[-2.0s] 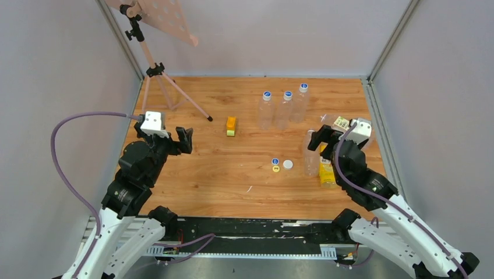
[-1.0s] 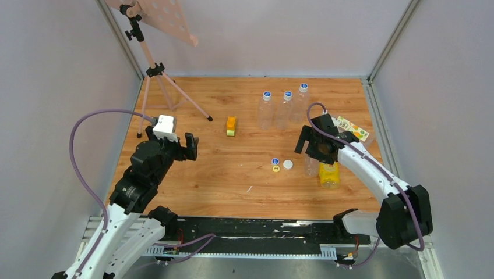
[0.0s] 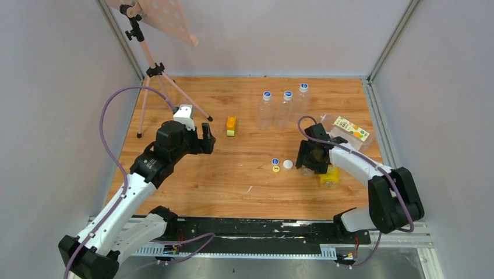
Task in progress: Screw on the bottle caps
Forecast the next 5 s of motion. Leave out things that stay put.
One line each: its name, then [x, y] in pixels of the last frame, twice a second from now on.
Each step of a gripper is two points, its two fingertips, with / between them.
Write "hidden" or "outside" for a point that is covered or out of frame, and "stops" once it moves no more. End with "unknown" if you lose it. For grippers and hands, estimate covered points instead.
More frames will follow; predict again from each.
clear plastic bottle: [310, 153] [305, 136] [281, 127] [263, 129] [258, 130] [252, 132] [222, 141] [209, 147] [209, 150] [213, 152] [221, 157]
blue and white bottle cap: [275, 161] [275, 161] hidden hidden hidden hidden [275, 161] [275, 161] [275, 161] [276, 162] [269, 148]
robot's left gripper: [193, 137]/[214, 139] [217, 133]/[234, 137] [241, 129]/[255, 138] [252, 125]/[263, 135] [260, 125]/[267, 133] [256, 128]/[264, 135] [218, 129]/[232, 139] [206, 136]/[219, 147] [209, 139]/[221, 152] [215, 141]/[226, 155] [229, 150]/[235, 167]
robot's right gripper: [298, 167]/[313, 171] [292, 158]/[307, 162] [266, 151]/[277, 149] [252, 158]/[259, 151] [249, 161]/[255, 153] [247, 163]/[256, 153] [255, 148]/[272, 145] [266, 156]/[280, 155] [270, 162]/[281, 160] [273, 163]/[279, 162] [266, 148]/[272, 145]

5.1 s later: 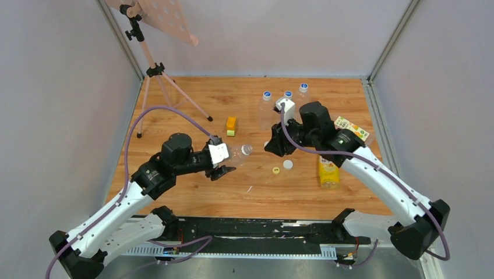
clear plastic bottle: [223, 159] [230, 160] [230, 160] [230, 161] [228, 167] [227, 174] [225, 175] [224, 172] [224, 168] [224, 157] [231, 151]
blue and white bottle cap: [267, 145] [263, 146] [261, 152] [260, 154] [256, 160] [255, 164] [253, 165] [252, 163] [252, 158] [247, 144] [251, 136]
robot's left gripper: [231, 151]/[236, 168] [240, 153]/[242, 171] [241, 154]/[242, 172] [240, 155]/[241, 173] [237, 161]/[237, 179] [237, 168]/[237, 185] [235, 169]/[235, 185] [233, 165]/[234, 183] [234, 160]/[237, 177] [231, 143]/[237, 159] [234, 133]/[243, 147]
robot's right gripper: [266, 148]/[270, 143] [262, 151]/[264, 143] [261, 156]/[261, 148] [259, 158]/[259, 149] [257, 165]/[255, 156] [256, 169]/[253, 160] [254, 169]/[251, 161] [253, 170]/[250, 162] [252, 163]/[250, 155] [244, 142]/[248, 139] [246, 131]/[256, 132]

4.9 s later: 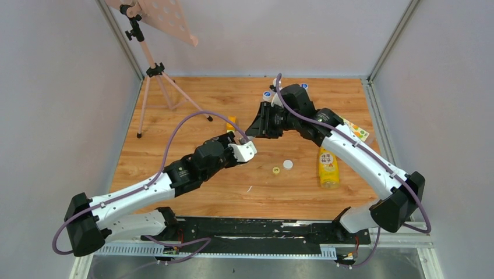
clear plastic bottle: [230, 152] [233, 149] [237, 158] [238, 160] [240, 161] [238, 154] [237, 148] [238, 155] [240, 165] [240, 165] [234, 157]
blue and white bottle cap: [250, 136] [252, 133] [260, 146] [261, 148] [263, 150] [258, 141] [256, 133] [260, 142] [263, 154] [262, 155] [255, 144]
robot's left gripper: [231, 135]/[239, 149] [233, 138]/[240, 153] [244, 151]/[247, 168] [248, 155]/[248, 172] [250, 155]/[250, 172] [238, 143]/[244, 159] [237, 132]/[244, 147] [242, 148]/[245, 164] [248, 159]/[248, 175] [248, 160]/[248, 176] [241, 150]/[244, 166]
robot's right gripper: [247, 133]/[253, 134] [256, 125]/[267, 121] [266, 153]/[268, 138] [266, 157]/[265, 143] [264, 155]/[263, 145] [255, 139]/[258, 135] [251, 128]/[261, 129] [266, 152]/[271, 135] [265, 164]/[264, 148] [262, 160]/[261, 152] [255, 145]/[258, 141]

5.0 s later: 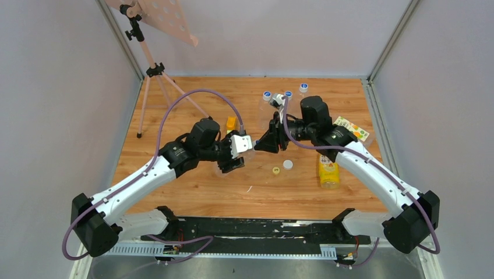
blue and white bottle cap: [255, 144] [255, 143] [260, 146] [263, 149] [263, 152] [263, 154] [259, 148] [252, 136] [253, 134] [254, 137] [256, 141]
robot's left gripper: [241, 150]/[244, 166] [239, 148]/[243, 164] [244, 149]/[247, 165] [247, 152]/[249, 169] [248, 156]/[250, 172] [249, 158]/[250, 174] [248, 158]/[249, 174] [237, 144]/[242, 159] [236, 137]/[242, 153] [239, 139]/[243, 156] [242, 144]/[245, 161]
robot's right gripper: [255, 145]/[258, 141] [254, 143]/[259, 141] [259, 139]/[268, 131] [266, 150]/[270, 136] [266, 159]/[266, 144] [264, 160]/[263, 147] [261, 156]/[260, 150] [251, 136]/[254, 134] [258, 136]/[265, 126] [264, 150]/[266, 132] [260, 153]/[260, 138]

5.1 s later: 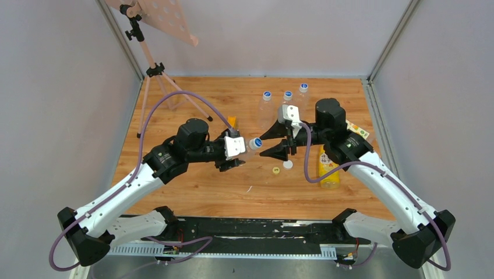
clear plastic bottle: [235, 154] [235, 154] [236, 151] [237, 149] [237, 153] [239, 157] [239, 158] [238, 148] [241, 120] [245, 115] [246, 116]
blue and white bottle cap: [257, 143] [257, 143] [257, 138] [258, 136] [261, 147] [264, 153] [265, 154] [260, 135] [246, 96] [245, 88] [246, 89]
robot's left gripper: [242, 144]/[245, 162] [244, 146]/[246, 163] [238, 138]/[243, 154] [238, 127]/[243, 143] [242, 145]/[242, 162] [246, 152]/[245, 170] [247, 154]/[245, 171] [243, 138]/[246, 156] [235, 109]/[249, 120] [245, 105]/[259, 115] [246, 106]/[262, 117]
robot's right gripper: [260, 153]/[259, 138] [259, 149]/[258, 137] [254, 137]/[256, 132] [261, 129]/[267, 126] [272, 157]/[274, 137] [266, 160]/[265, 144] [263, 159]/[262, 150] [258, 140]/[260, 131] [256, 152]/[265, 128] [241, 144]/[252, 122] [241, 136]/[249, 121]

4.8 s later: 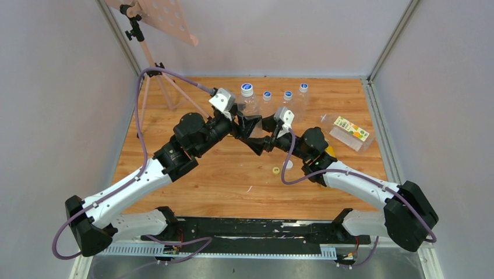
clear plastic bottle: [246, 115] [247, 117] [247, 119] [246, 122] [221, 124] [207, 125] stops
blue and white bottle cap: [247, 88] [245, 90] [243, 92] [242, 95] hidden hidden hidden hidden hidden [201, 109] [201, 109]
robot's left gripper: [248, 106]/[261, 116] [238, 94]/[259, 106] [240, 89]/[255, 96] [242, 94]/[250, 98] [213, 104]/[221, 106] [195, 105]/[203, 105] [199, 108]/[206, 108] [198, 109]/[210, 109] [183, 109]/[206, 107] [161, 116]/[187, 116] [167, 129]/[192, 132]
robot's right gripper: [241, 136]/[249, 121] [241, 134]/[249, 120] [239, 136]/[248, 122] [239, 138]/[249, 122] [262, 131]/[283, 116] [290, 129]/[315, 121] [287, 131]/[311, 123] [286, 132]/[310, 124] [284, 133]/[309, 126] [299, 133]/[323, 139] [319, 163]/[340, 176]

